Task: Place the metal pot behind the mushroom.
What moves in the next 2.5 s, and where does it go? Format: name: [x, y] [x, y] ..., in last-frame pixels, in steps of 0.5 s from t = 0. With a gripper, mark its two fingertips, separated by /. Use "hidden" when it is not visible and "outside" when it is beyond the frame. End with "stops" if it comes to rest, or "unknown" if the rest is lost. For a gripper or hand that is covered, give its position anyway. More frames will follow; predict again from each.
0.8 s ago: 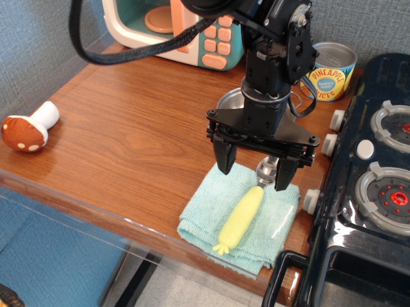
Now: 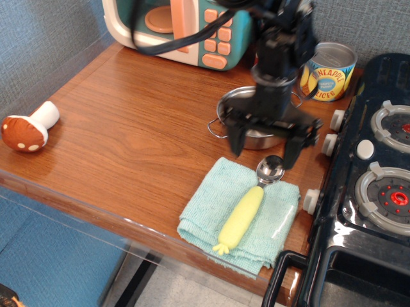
metal pot: [256, 118] [256, 118] [258, 120] [249, 124] [186, 98] [118, 81]
black robot gripper: [236, 156]/[288, 169] [264, 135]/[310, 149] [271, 138]/[304, 153] [275, 141]/[288, 148] [216, 109]/[225, 113] [147, 87]/[156, 90]

